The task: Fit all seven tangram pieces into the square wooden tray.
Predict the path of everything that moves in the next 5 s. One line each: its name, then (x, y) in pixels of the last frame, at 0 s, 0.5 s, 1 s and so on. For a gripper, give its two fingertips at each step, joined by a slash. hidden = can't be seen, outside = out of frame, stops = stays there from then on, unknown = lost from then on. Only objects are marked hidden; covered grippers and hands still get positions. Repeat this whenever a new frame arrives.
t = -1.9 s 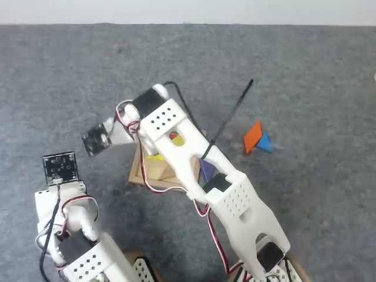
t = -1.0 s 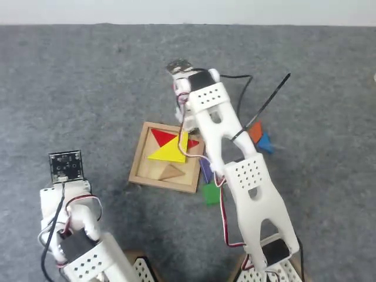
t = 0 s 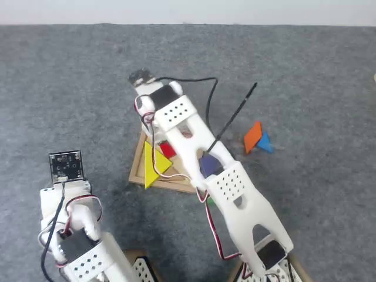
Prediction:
yellow large triangle: (154, 164) (153, 160) (152, 156) (151, 152) stops
left gripper: (78, 210)/(84, 209) (78, 210)/(84, 209) (78, 210)/(84, 209) (78, 210)/(84, 209) (78, 210)/(84, 209) (82, 209)/(88, 209) (86, 208)/(92, 208) stops
right gripper: (160, 144)/(169, 138) (157, 146)/(166, 140) (155, 149)/(164, 143) (153, 151)/(162, 145) (162, 125)/(172, 120) (200, 131)/(213, 127) (236, 142)/(253, 139) (234, 138)/(255, 133) (232, 134)/(258, 128) (237, 132)/(261, 128) (243, 131)/(265, 129)

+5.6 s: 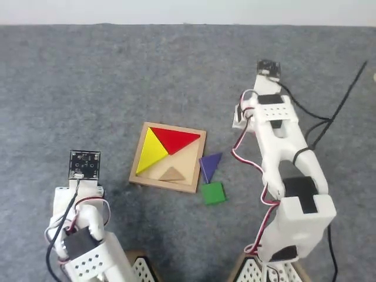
orange parallelogram: (260, 135) (260, 133) (263, 131) (262, 130) (256, 130) (235, 136) (213, 142) (215, 139) (213, 141) (215, 143) (219, 145)
right gripper: (250, 129)/(269, 130) (251, 127)/(269, 126) (254, 126)/(271, 126) (254, 124)/(270, 125) (248, 126)/(264, 127) (227, 136)/(242, 131) (207, 147)/(219, 136) (207, 132)/(221, 136) (207, 132)/(221, 143) (209, 136)/(223, 146) (212, 140)/(226, 149)

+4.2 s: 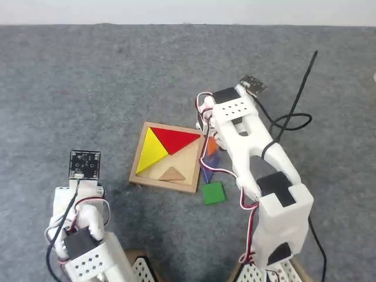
orange parallelogram: (213, 142) (217, 144) (220, 145) (220, 147) (211, 148) (241, 122) (239, 133) (239, 138) (246, 133) (243, 130) (241, 132)
right gripper: (207, 133)/(221, 145) (210, 138)/(224, 147) (213, 142)/(227, 150) (213, 145)/(227, 152) (205, 148)/(219, 154) (239, 141)/(256, 139) (232, 136)/(249, 133) (231, 132)/(248, 129) (239, 129)/(254, 127) (243, 126)/(258, 123) (248, 120)/(263, 119)

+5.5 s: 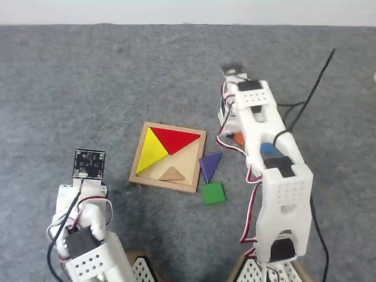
orange parallelogram: (244, 140) (265, 138) (250, 133) (247, 133) hidden hidden hidden hidden (258, 130) (243, 134) (203, 148)
right gripper: (231, 136)/(253, 133) (253, 134)/(273, 133) (235, 130)/(258, 127) (229, 129)/(255, 125) (232, 128)/(258, 123) (235, 126)/(261, 121) (238, 124)/(264, 118) (244, 127)/(266, 121) (249, 129)/(266, 123) (234, 133)/(250, 128) (195, 145)/(211, 145)

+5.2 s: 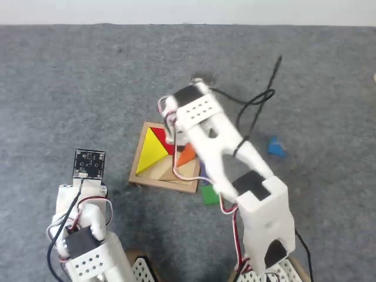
left gripper: (89, 208)/(95, 209) (89, 208)/(95, 209) (89, 208)/(95, 209) (89, 208)/(95, 209) (89, 208)/(95, 209) (87, 206)/(95, 207) (79, 167)/(97, 199) (123, 160)/(146, 182) (138, 153)/(162, 173) (145, 151)/(168, 169) (153, 150)/(175, 168)
right gripper: (180, 149)/(195, 152) (175, 147)/(190, 150) (180, 155)/(197, 155) (186, 159)/(202, 158) (192, 163)/(207, 161) (193, 163)/(207, 162) (192, 150)/(209, 150) (244, 182)/(260, 179) (261, 189)/(276, 191) (264, 182)/(280, 195) (263, 182)/(279, 197)

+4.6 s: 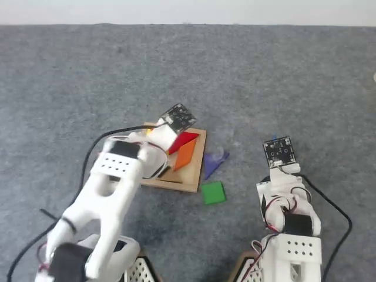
brown small triangle: (170, 176) (170, 176) (170, 176) (170, 176) (170, 176) (170, 176) (170, 176) (170, 176) (170, 177) (166, 176) (157, 173)
left gripper: (147, 150)/(169, 168) (155, 150)/(177, 167) (169, 143)/(189, 159) (175, 137)/(194, 153) (159, 141)/(179, 156) (163, 143)/(183, 159) (163, 133)/(183, 147) (146, 153)/(167, 170) (155, 156)/(175, 175) (152, 156)/(172, 175) (140, 152)/(159, 169)

